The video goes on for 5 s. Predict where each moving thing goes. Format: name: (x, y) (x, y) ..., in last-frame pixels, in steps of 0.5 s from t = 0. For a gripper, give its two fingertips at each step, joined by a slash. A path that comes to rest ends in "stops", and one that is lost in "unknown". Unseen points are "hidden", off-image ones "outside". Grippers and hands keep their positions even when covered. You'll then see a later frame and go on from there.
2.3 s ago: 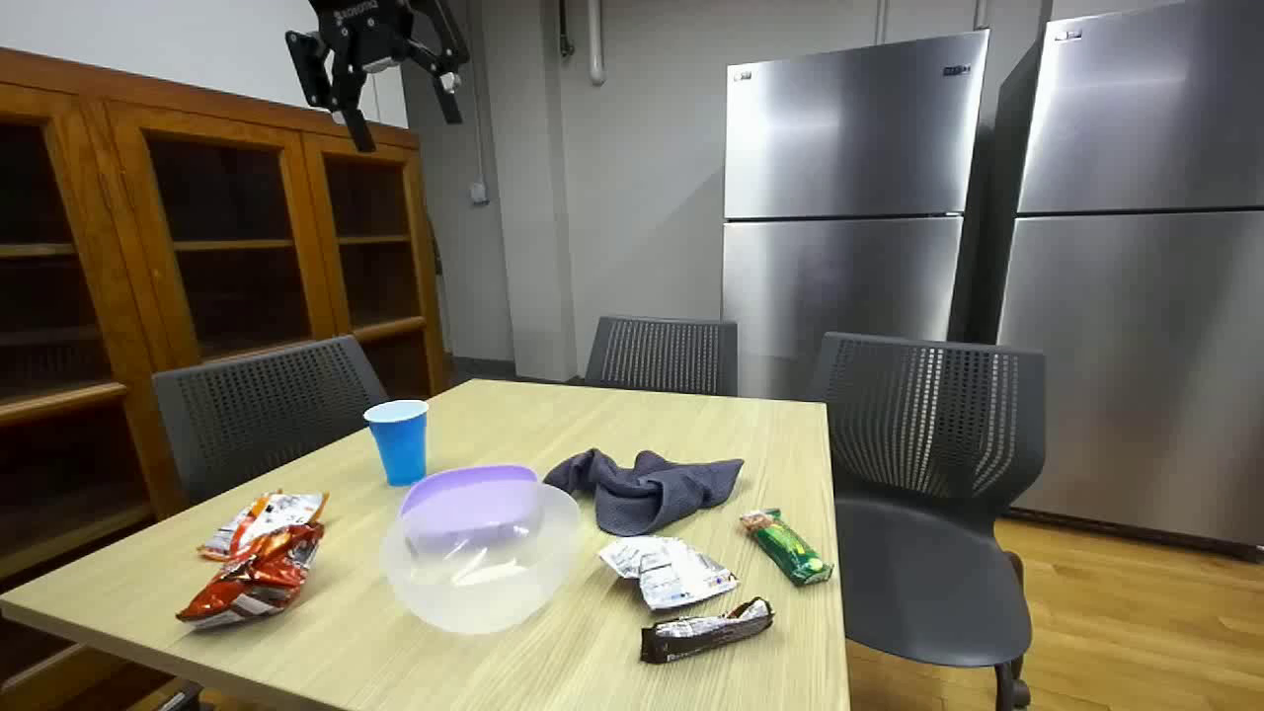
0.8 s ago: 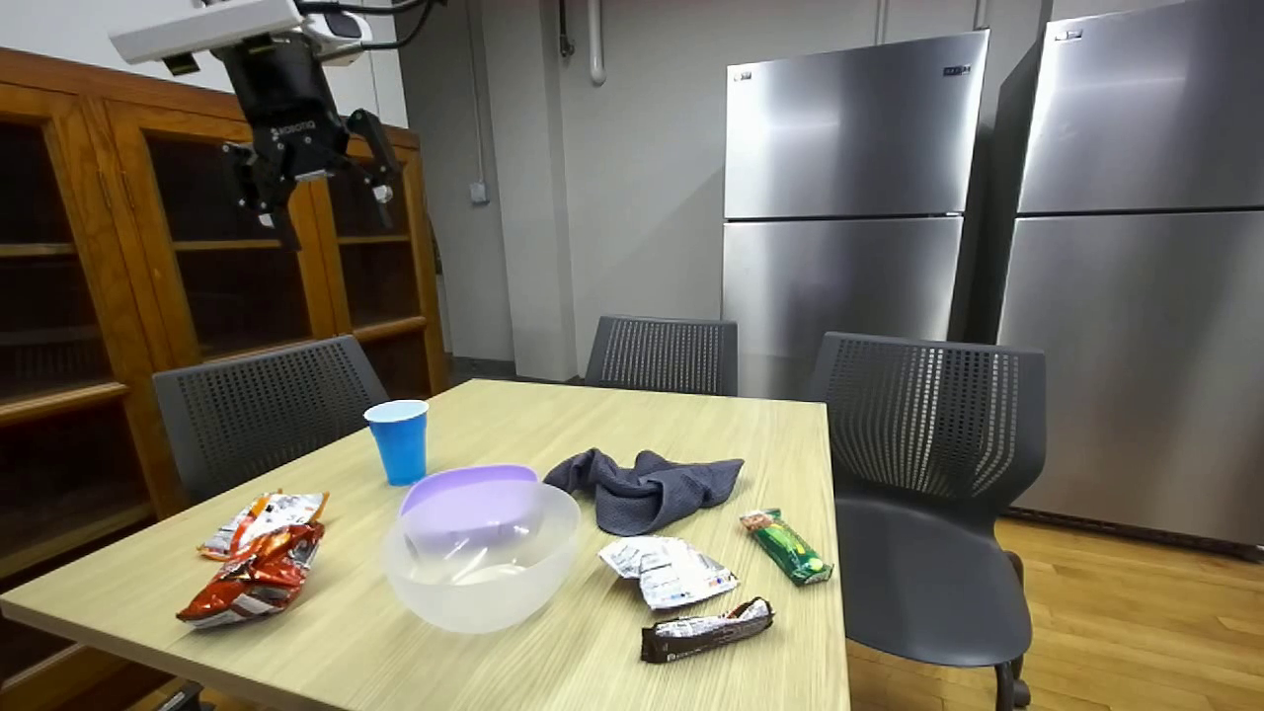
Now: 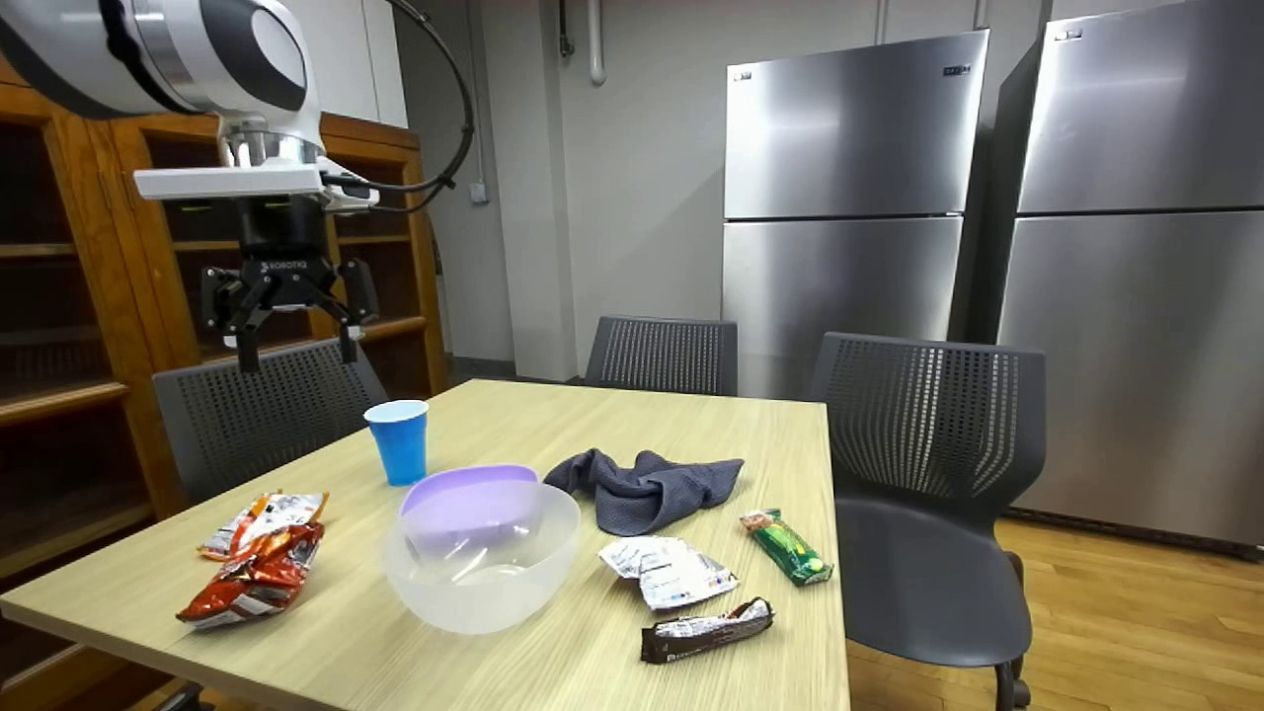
gripper: (351, 363)/(258, 372) (348, 379)/(254, 386) (348, 379)/(254, 386) (351, 382)/(256, 390) (354, 426)/(258, 435) (356, 467)/(262, 481) (356, 499)/(261, 515) (353, 522)/(258, 538) (355, 516)/(264, 532) (356, 515)/(269, 531) (356, 529)/(271, 545)

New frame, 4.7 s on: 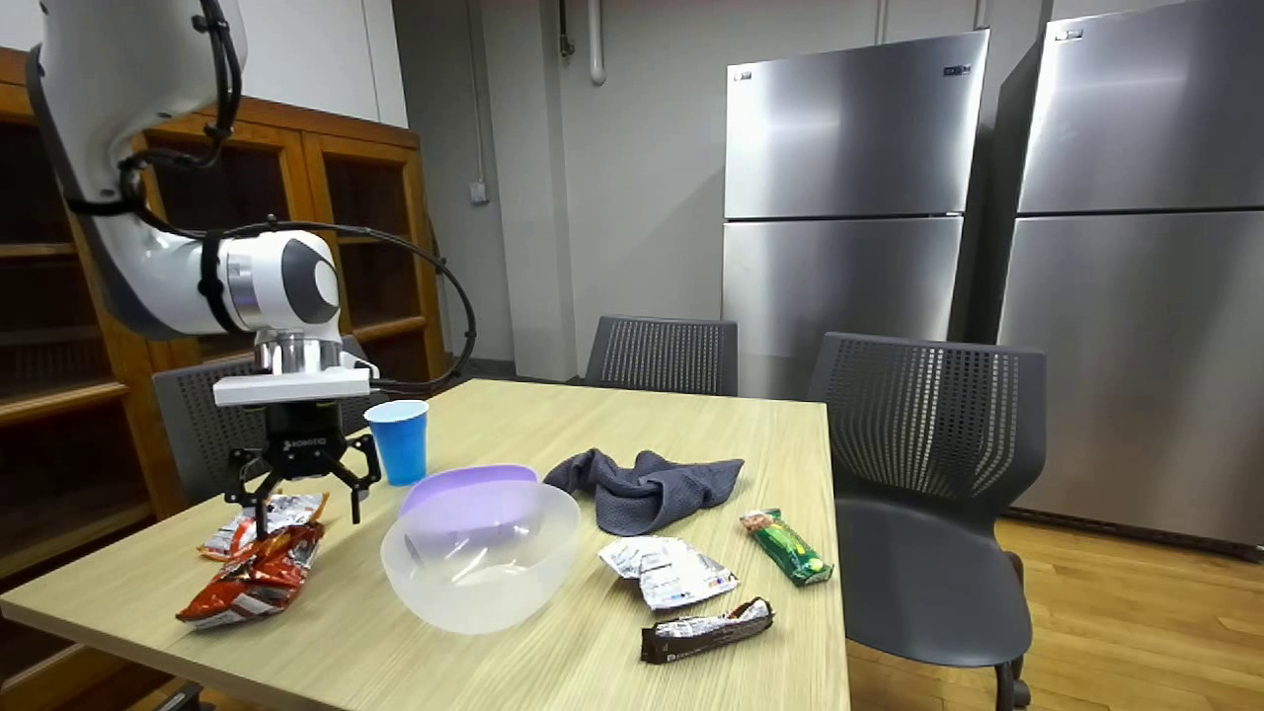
red chip bag: (255, 577) (255, 580) (262, 579) (259, 577) (280, 561) (313, 511) (333, 462) (365, 436) (402, 440) (441, 452) (470, 507)
gripper: (355, 522)/(270, 537) (357, 534)/(271, 550) (349, 543)/(302, 554) (336, 542)/(335, 542) (340, 527)/(339, 527) (348, 446)/(347, 447) (348, 397)/(347, 397) (388, 372)/(387, 372) (444, 369)/(443, 369) (482, 387)/(481, 388) (487, 411)/(487, 411)

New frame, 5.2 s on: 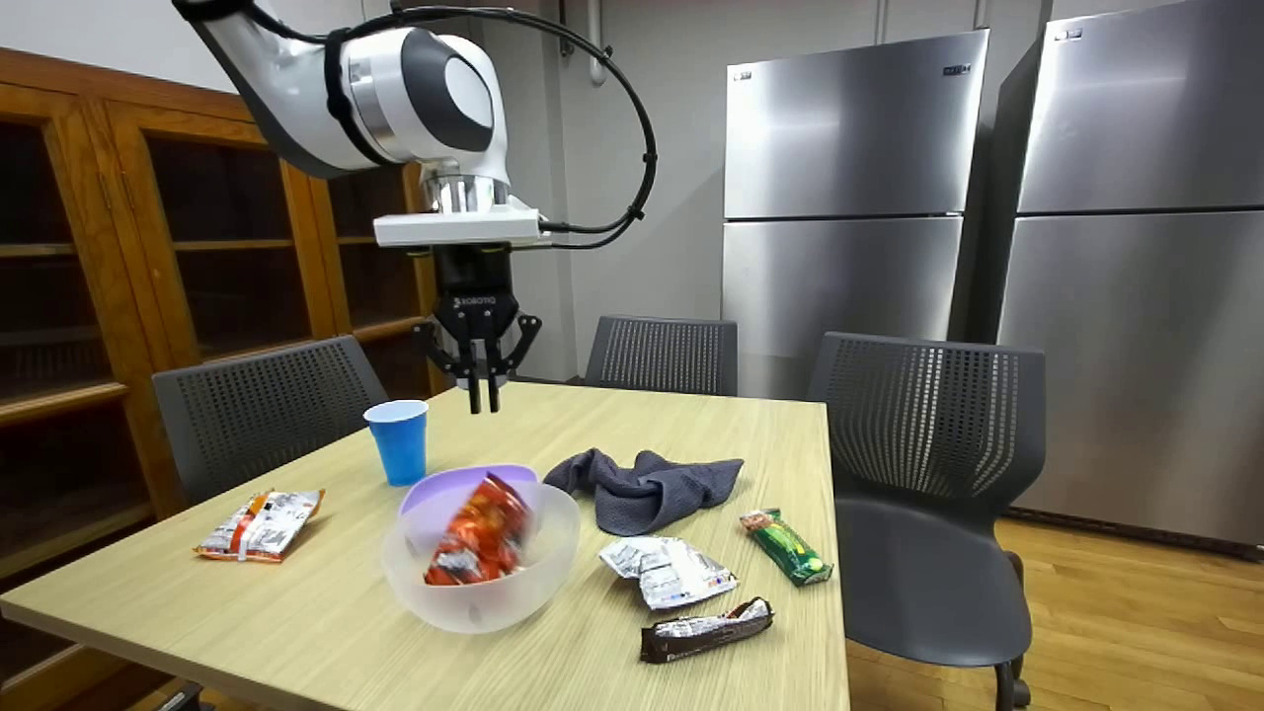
gripper: (495, 412)/(481, 413) (527, 399)/(464, 405) (583, 407)/(498, 411) (592, 412)/(506, 415) (592, 412)/(506, 415) (601, 424)/(521, 422) (647, 468)/(575, 457) (666, 501)/(608, 484) (686, 533)/(631, 514) (697, 563)/(641, 542) (698, 572)/(642, 552)

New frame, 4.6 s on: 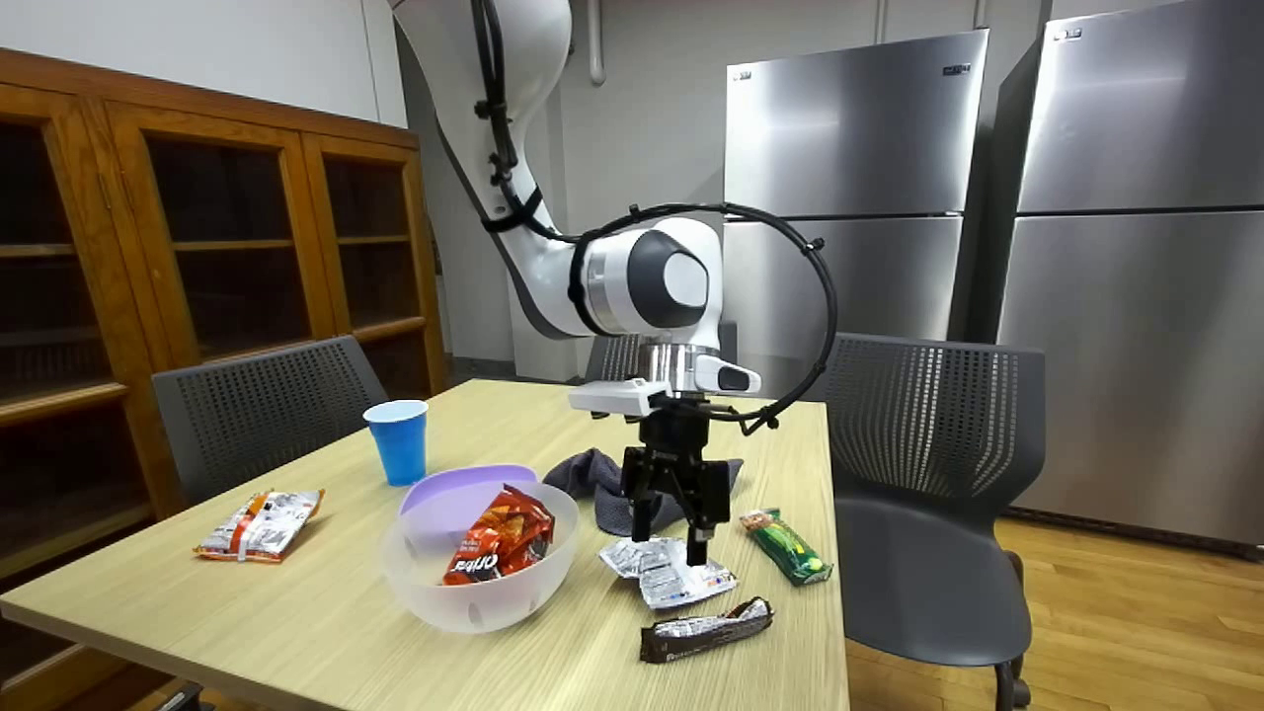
white snack packet: (668, 571) (668, 571) (670, 573) (675, 573) (682, 570) (691, 531) (694, 471) (649, 443) (581, 453) (527, 479) (498, 501)
gripper: (698, 566)/(643, 545) (697, 573)/(641, 554) (695, 578)/(643, 560) (678, 582)/(657, 575) (671, 579)/(671, 578) (691, 530)/(691, 530) (698, 469)/(698, 469) (652, 444)/(652, 444) (585, 451)/(584, 451) (536, 478)/(535, 478) (507, 500)/(506, 500)

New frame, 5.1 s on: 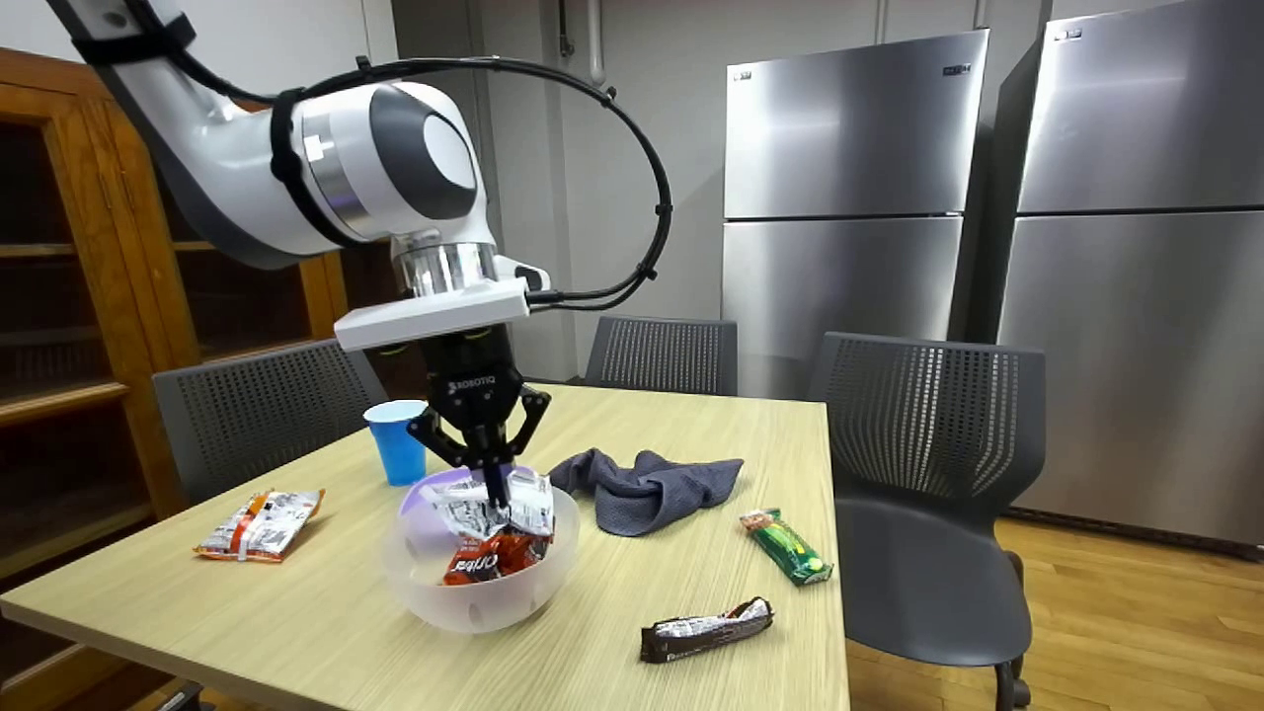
white snack packet: (492, 506) (487, 522) (486, 543) stops
gripper: (503, 503)/(502, 503) (513, 500)/(486, 507) (551, 480)/(472, 498) (618, 466)/(530, 476) (676, 468)/(596, 468) (730, 478)/(655, 474) (755, 492)/(687, 484) (787, 502)/(725, 491) (816, 513)/(749, 504) (829, 514)/(754, 518) (826, 511)/(750, 516)

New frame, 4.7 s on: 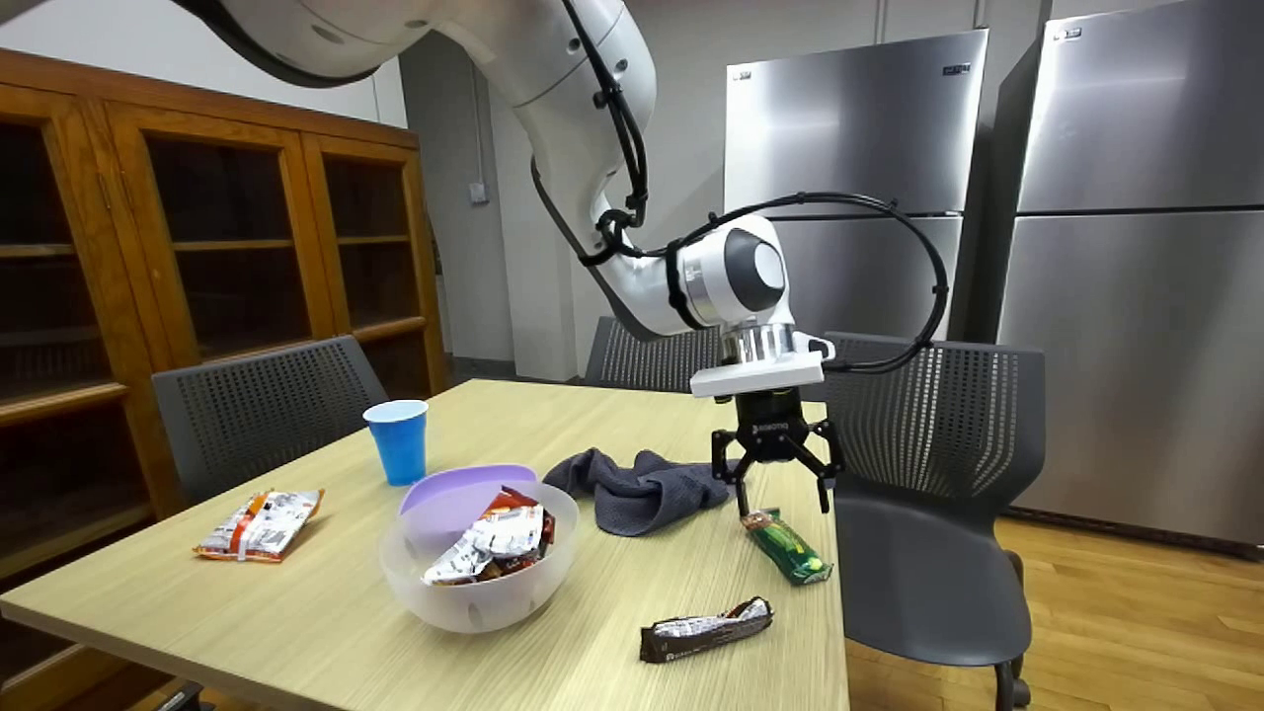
green granola bar: (786, 547) (786, 547) (786, 547) (786, 547) (786, 547) (787, 547) (790, 542) (795, 530) (759, 498) (713, 461) (653, 438)
gripper: (826, 513)/(750, 518) (826, 512)/(750, 516) (820, 519)/(746, 524) (822, 540)/(751, 547) (831, 539)/(763, 551) (834, 540)/(769, 554) (812, 555)/(781, 562) (811, 544)/(783, 550) (788, 501)/(760, 505) (737, 468)/(709, 472) (666, 447)/(639, 450)

